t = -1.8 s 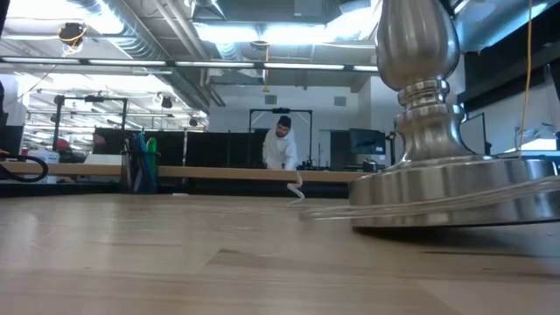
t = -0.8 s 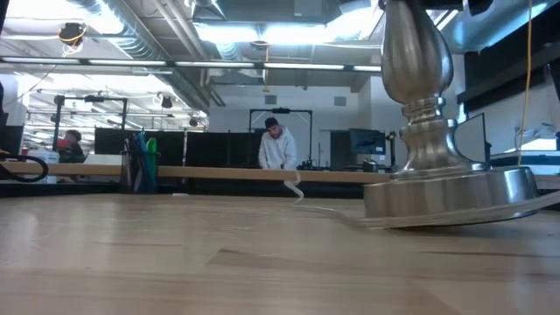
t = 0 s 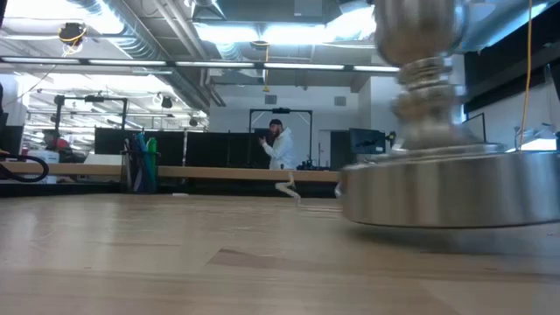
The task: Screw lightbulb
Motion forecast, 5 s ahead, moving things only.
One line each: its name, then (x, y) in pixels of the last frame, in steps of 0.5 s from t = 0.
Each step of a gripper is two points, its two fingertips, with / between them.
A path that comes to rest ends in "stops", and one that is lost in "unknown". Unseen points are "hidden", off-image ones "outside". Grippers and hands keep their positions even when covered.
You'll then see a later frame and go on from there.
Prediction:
brushed metal lamp: (441, 136) (431, 137) (420, 139) (411, 140) (402, 140) (396, 140) (404, 140) (409, 139) (412, 136) (408, 137) (397, 140)

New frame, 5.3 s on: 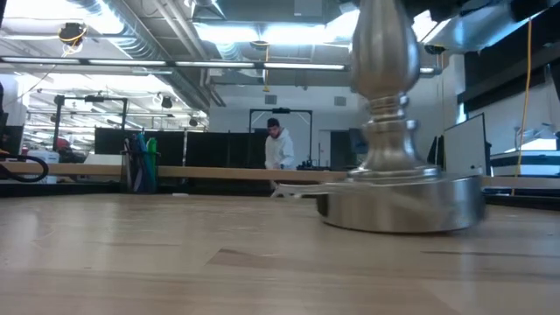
brushed metal lamp: (393, 140) (399, 139) (402, 138) (403, 137) (407, 142) stops
left gripper: outside outside outside outside outside outside outside outside (390, 23)/(372, 0) (403, 9)/(395, 0) (411, 1)/(414, 0)

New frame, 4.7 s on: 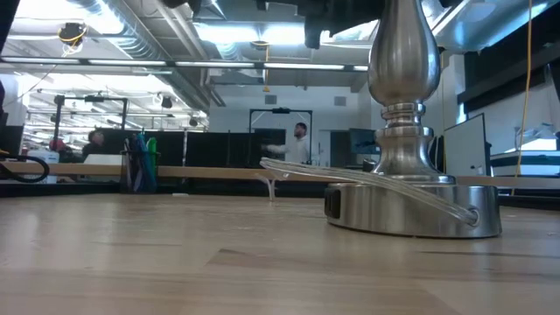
brushed metal lamp: (408, 143) (404, 143) (376, 143) (370, 143) (358, 137) (343, 130) (346, 131) (351, 135) (340, 133) (304, 116) (310, 117)
left gripper: (409, 3)/(407, 0) (411, 0)/(418, 0) (390, 10)/(399, 4) (385, 12)/(394, 4) outside outside outside outside (376, 2)/(383, 0) outside outside

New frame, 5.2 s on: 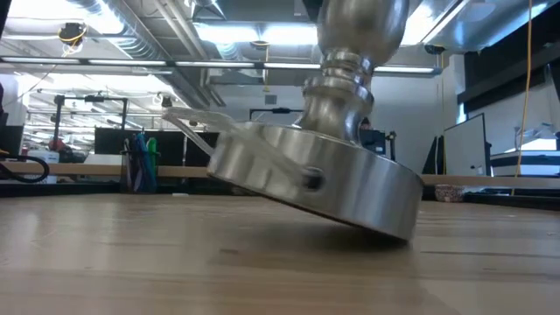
brushed metal lamp: (331, 125) (331, 128) (328, 127) (322, 125) (324, 125) (309, 107) (328, 110) (333, 112) (327, 110) (321, 107) (327, 107)
left gripper: outside (381, 0)/(385, 0) (377, 0)/(381, 0) (371, 1)/(375, 0) (367, 2)/(372, 0) outside outside outside outside outside outside

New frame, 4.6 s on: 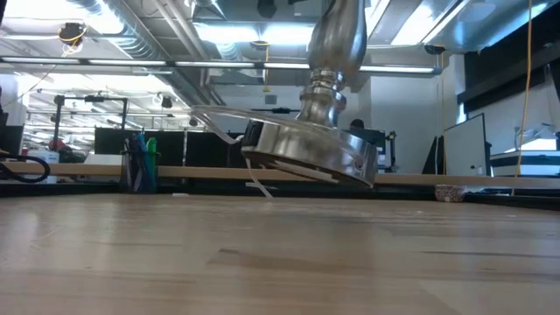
brushed metal lamp: (319, 107) (329, 107) (338, 107) (338, 107) (305, 107) (297, 103) (280, 83) (308, 86) (331, 106) (321, 127) (312, 136)
white light bulb: hidden hidden hidden hidden hidden hidden hidden hidden hidden (415, 30) (415, 62)
left gripper: outside outside outside outside outside outside outside outside outside (352, 13)/(360, 3) (344, 27)/(353, 15)
right gripper: outside outside outside outside outside outside outside outside outside (414, 52)/(420, 45) (417, 85)/(422, 76)

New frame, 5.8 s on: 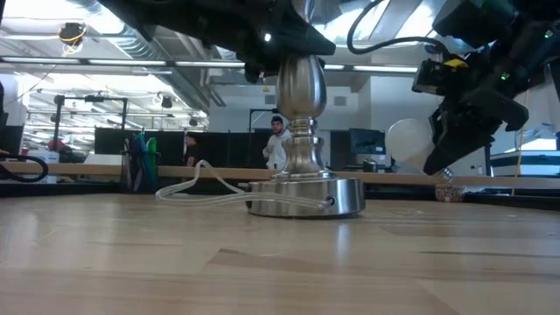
brushed metal lamp: (303, 136) (299, 136) (286, 135) stops
white light bulb: (416, 149) (416, 152) (417, 167) (417, 168) (418, 176) (415, 190) (416, 191) (419, 191) (418, 191) stops
left gripper: (325, 63)/(336, 48) (321, 62)/(332, 48) (307, 61)/(319, 47) (276, 72)/(297, 59) (242, 98)/(250, 75) (239, 86)/(245, 64) (221, 39)/(226, 23) (192, 51)/(195, 36) (167, 50)/(162, 35) (154, 51)/(145, 35) (148, 53)/(137, 37)
right gripper: (426, 173)/(426, 158) (427, 176)/(426, 162) (429, 191)/(428, 176) (429, 193)/(426, 178) (433, 199)/(427, 182) (432, 176)/(423, 161) (434, 68)/(424, 67) (448, 32)/(450, 32) (462, 28)/(468, 29) (456, 47)/(463, 44) (449, 61)/(458, 56)

